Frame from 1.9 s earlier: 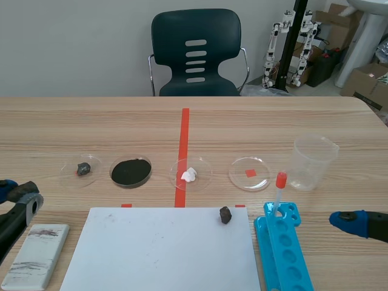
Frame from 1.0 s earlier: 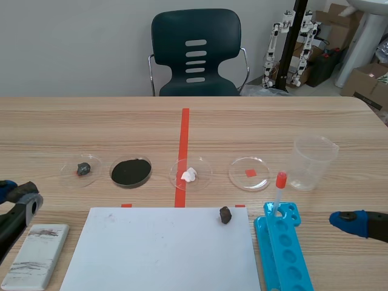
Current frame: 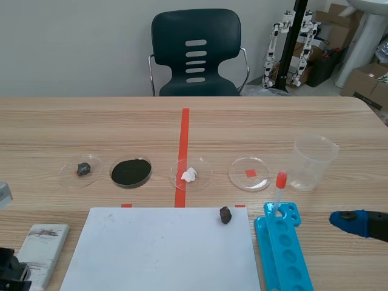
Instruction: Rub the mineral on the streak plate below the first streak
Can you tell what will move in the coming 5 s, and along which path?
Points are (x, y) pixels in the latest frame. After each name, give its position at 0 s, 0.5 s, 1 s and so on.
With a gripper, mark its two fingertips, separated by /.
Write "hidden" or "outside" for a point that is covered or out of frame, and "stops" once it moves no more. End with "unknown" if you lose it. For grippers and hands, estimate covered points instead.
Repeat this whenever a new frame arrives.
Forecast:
robot's left gripper: (10, 272)/(22, 273) (9, 265)/(21, 264) (17, 266)/(29, 265) (47, 266)/(57, 265) (37, 269)/(46, 268) outside outside/(4, 287) outside (12, 267)/(21, 267) (12, 275)/(21, 275) (19, 273)/(28, 273)

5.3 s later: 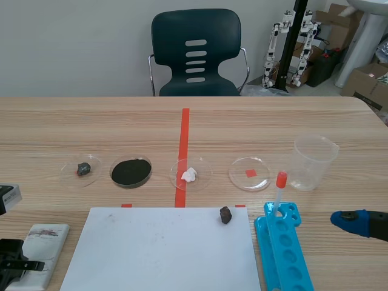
robot's left gripper: (14, 269)/(23, 269) (40, 270)/(48, 270) (18, 270)/(27, 270) (12, 270)/(22, 270) (26, 268)/(35, 268) (8, 269)/(17, 269) (28, 271)/(36, 271) (7, 271)/(16, 272) (37, 272)/(45, 272) outside/(3, 272) (30, 226)/(38, 227)

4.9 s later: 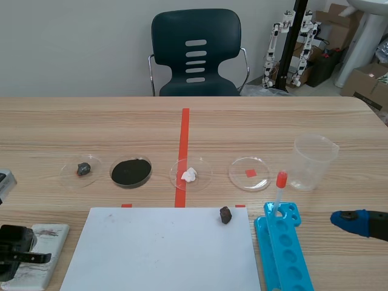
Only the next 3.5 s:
dark gray mineral rock: (22, 237) (69, 213) (76, 229) stops
robot's left gripper: (17, 241)/(26, 241) (64, 216)/(72, 221) (71, 231)/(79, 239) stops

